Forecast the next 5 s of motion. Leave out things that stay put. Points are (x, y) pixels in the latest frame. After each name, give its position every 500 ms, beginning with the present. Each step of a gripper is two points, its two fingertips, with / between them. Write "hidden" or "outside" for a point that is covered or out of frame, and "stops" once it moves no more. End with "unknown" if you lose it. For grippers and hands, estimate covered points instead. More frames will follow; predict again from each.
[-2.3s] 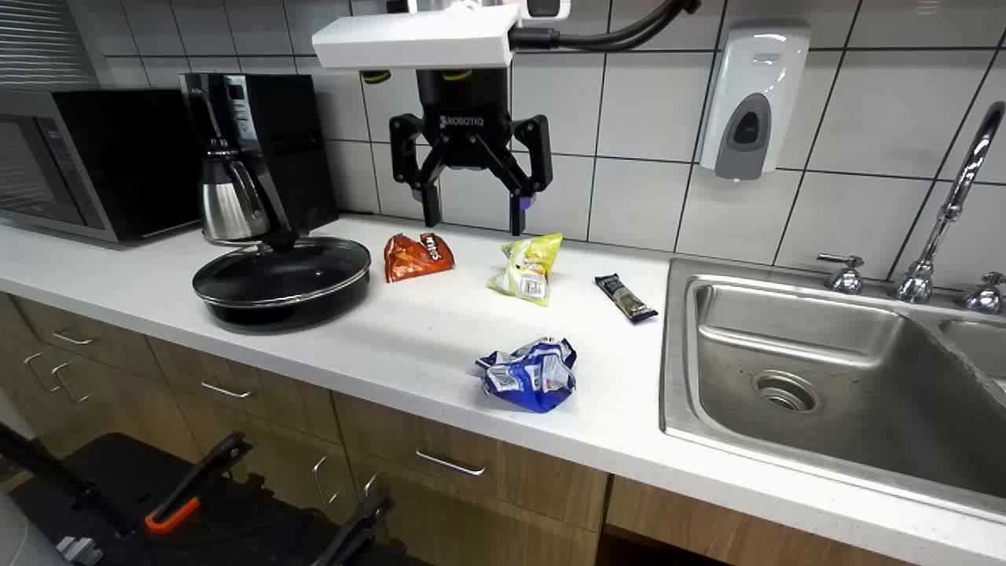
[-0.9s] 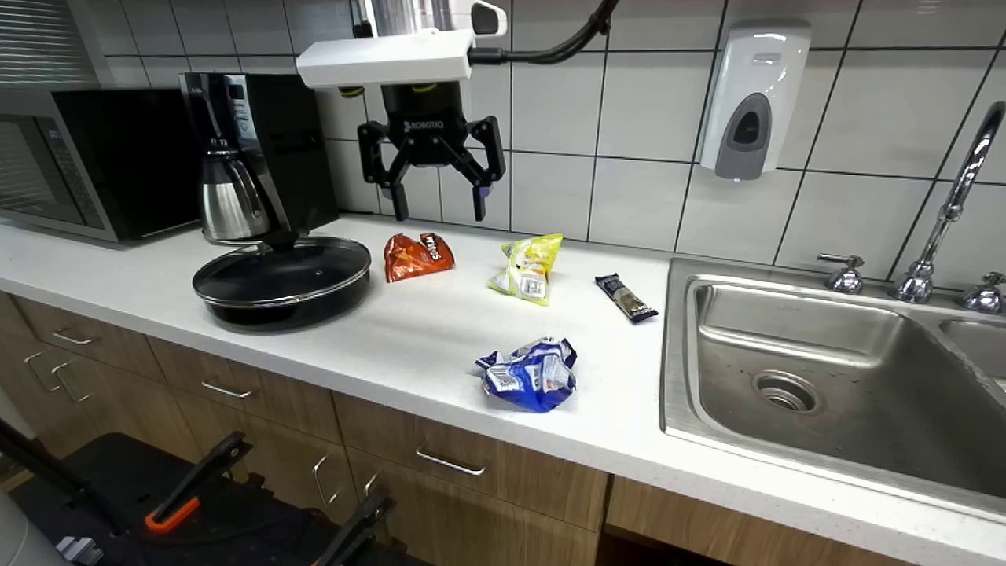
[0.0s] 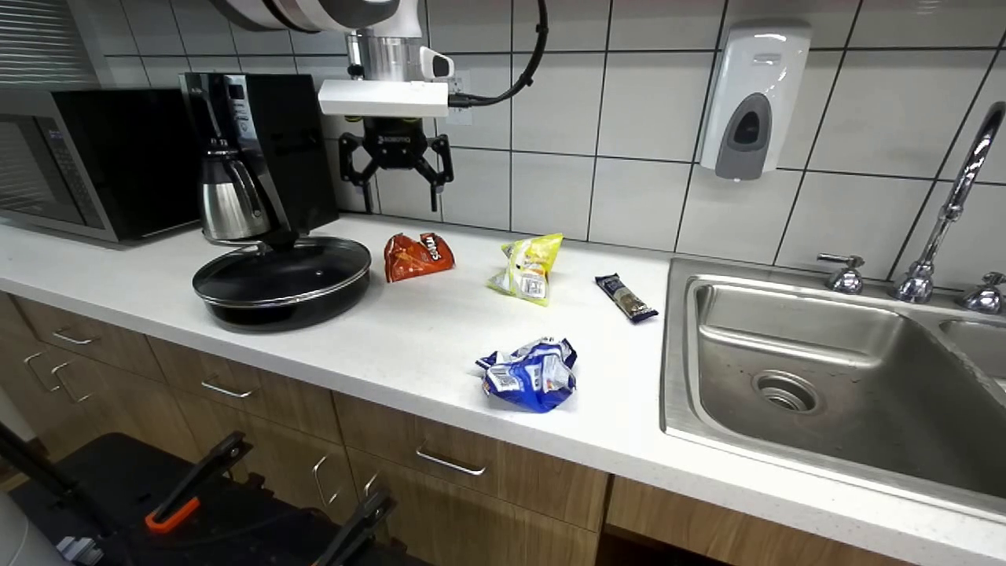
gripper: (433, 209)/(373, 211) (407, 205)/(352, 206) (390, 204)/(336, 205) (386, 205)/(333, 205) (379, 205)/(326, 206) (351, 200)/(297, 201) (324, 206)/(269, 207) (309, 214)/(253, 213) (310, 229)/(253, 228) (311, 236)/(254, 234) (310, 238)/(253, 237)

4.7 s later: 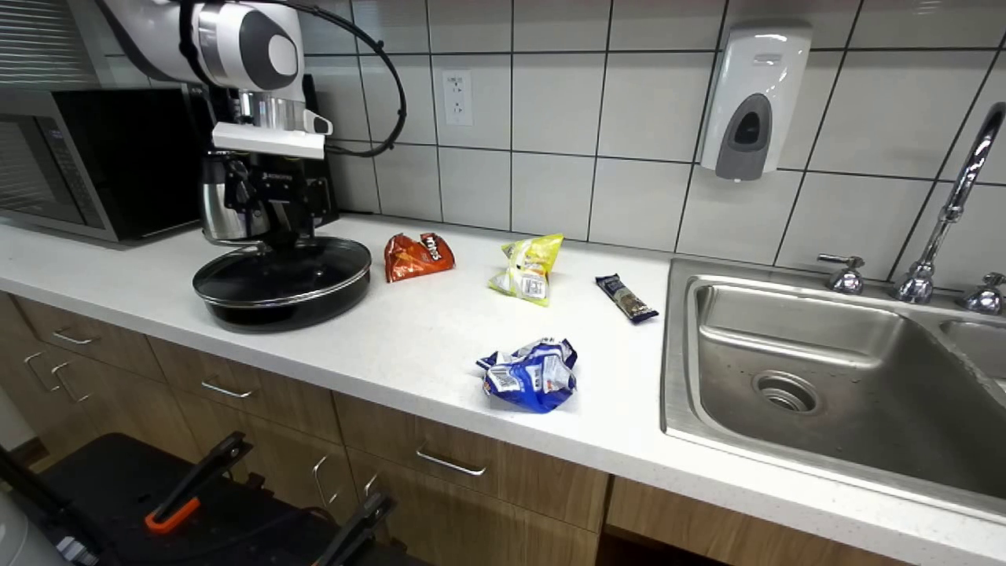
glass pan lid with black knob: (281, 269) (281, 269) (281, 269) (281, 269) (281, 269) (283, 266) (285, 261) (294, 253) (309, 260) (330, 263) (348, 265)
gripper: (310, 237)/(254, 235) (312, 240)/(255, 239) (310, 238)/(253, 239) (308, 240)/(252, 242) (303, 245)/(263, 247) (302, 245)/(264, 247) (304, 236)/(267, 239) (309, 225)/(272, 229) (326, 232)/(288, 236) (349, 239)/(312, 243) (365, 237)/(328, 239)

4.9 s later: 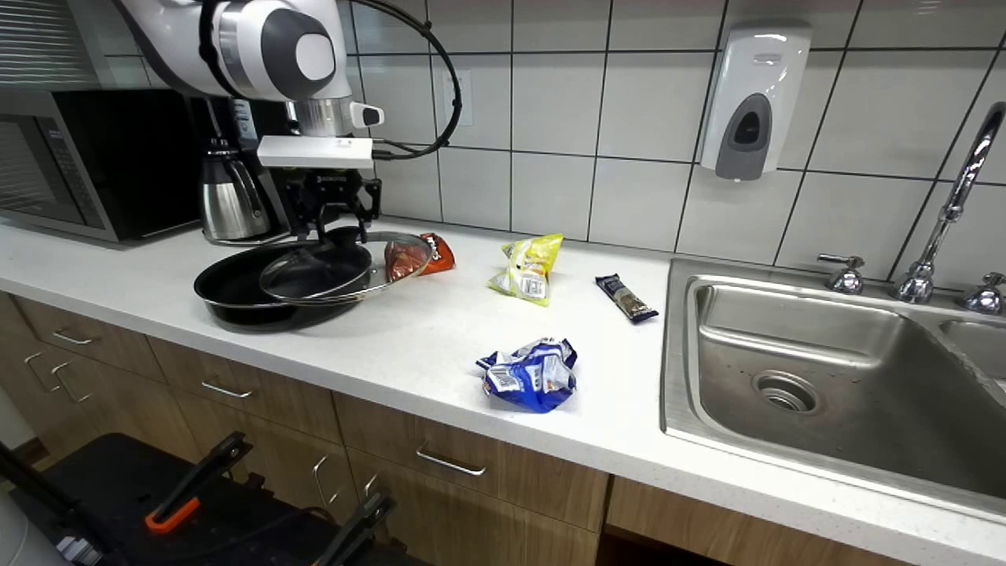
glass pan lid with black knob: (346, 266) (353, 264) (361, 262) (369, 262) (393, 274) (410, 285) (425, 296) (436, 305) (439, 309) (440, 316) (437, 322)
gripper: (362, 240)/(325, 242) (366, 221)/(330, 223) (371, 217)/(333, 218) (386, 232)/(346, 232) (410, 244)/(370, 243) (434, 252)/(393, 250) (445, 266)/(406, 264) (453, 277)/(414, 273) (457, 283)/(420, 278) (457, 290)/(421, 285) (455, 297)/(420, 292)

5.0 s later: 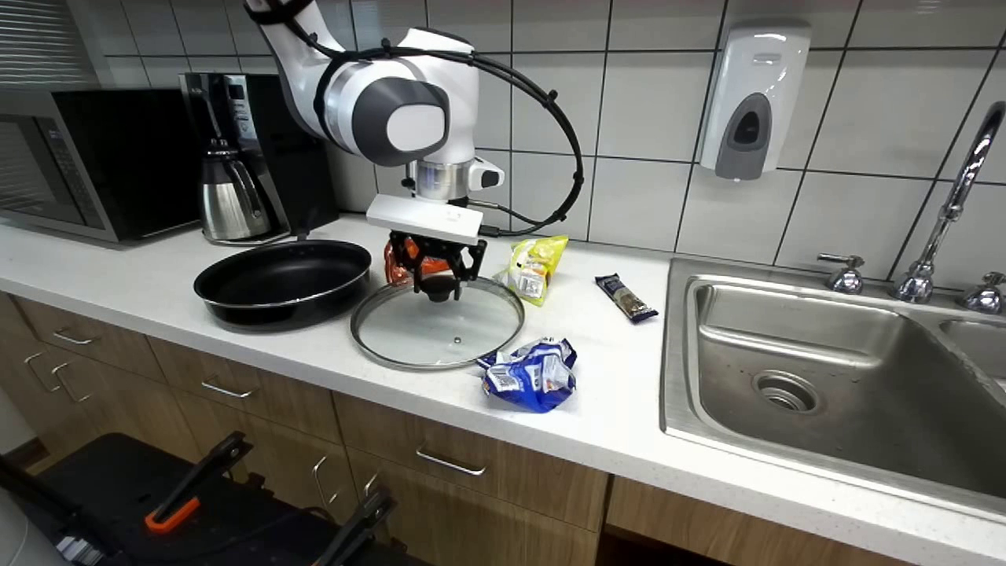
gripper: (455, 297)/(420, 292) (457, 299)/(422, 293) (464, 289)/(415, 282) (469, 272)/(416, 264) (474, 261)/(418, 253) (490, 267)/(430, 261) (489, 259)/(429, 256) (503, 271)/(443, 266) (514, 299)/(453, 289) (521, 333)/(460, 317) (530, 343)/(472, 320)

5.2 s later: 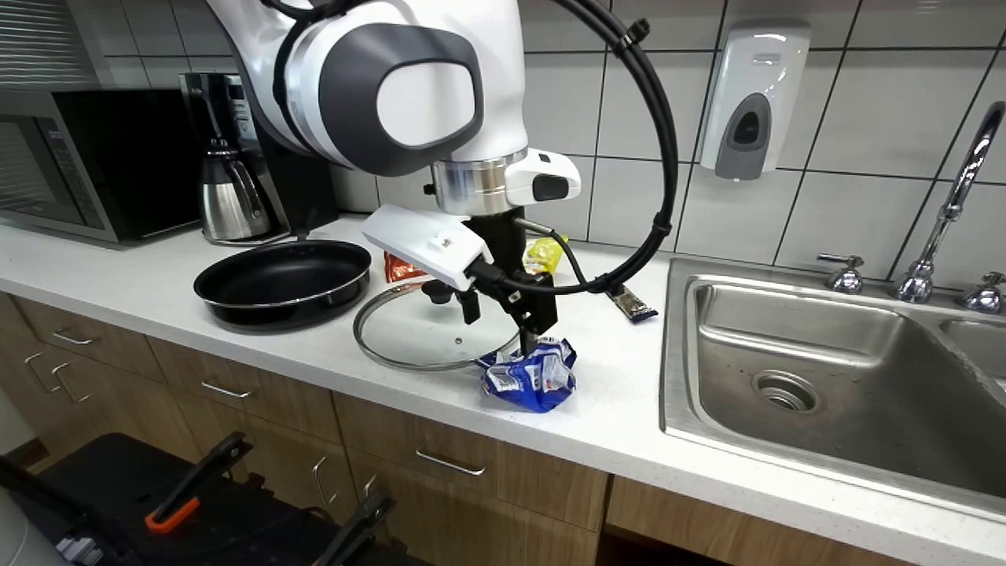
blue snack bag: (530, 374) (530, 374) (530, 374) (530, 374) (528, 373) (527, 365) (528, 352) (514, 307) (492, 254) (440, 234) (383, 219)
gripper: (529, 349)/(473, 323) (520, 367)/(468, 336) (519, 372)/(470, 338) (526, 372)/(480, 338) (513, 368)/(495, 354) (506, 362)/(506, 361) (509, 352)/(508, 351) (507, 304)/(506, 303) (477, 250)/(477, 250) (423, 219)/(422, 219) (369, 212)/(368, 212)

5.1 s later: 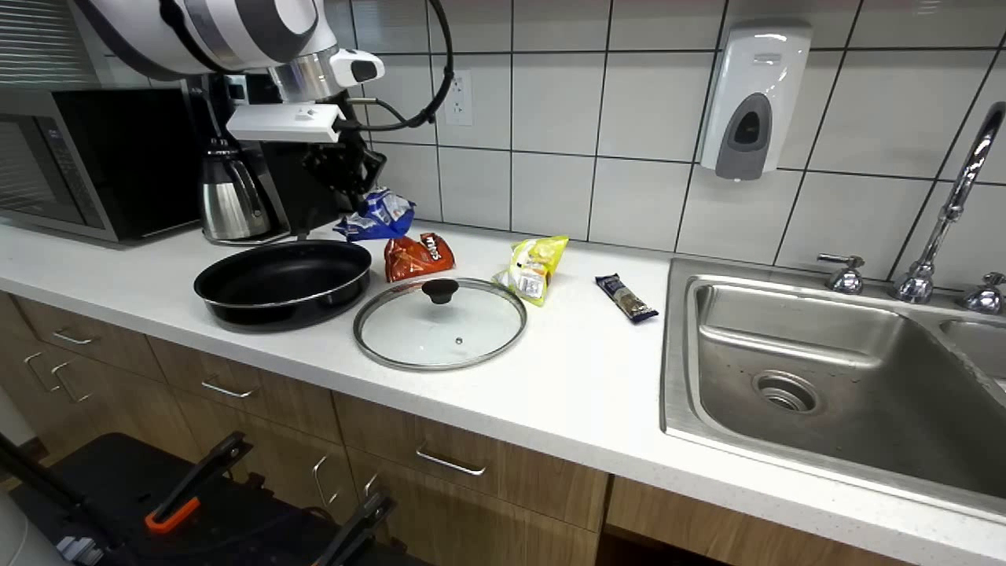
blue snack bag: (376, 217) (340, 225) (320, 237) (309, 250) (305, 257) (301, 264) stops
gripper: (362, 212)/(361, 212) (328, 220)/(328, 220) (309, 230)/(309, 230) (295, 246)/(295, 246) (284, 261)/(283, 261) (288, 267)/(287, 267) (295, 268)/(287, 267) (311, 252)/(272, 250) (342, 222)/(290, 220) (385, 220)/(337, 220) (419, 230)/(374, 232)

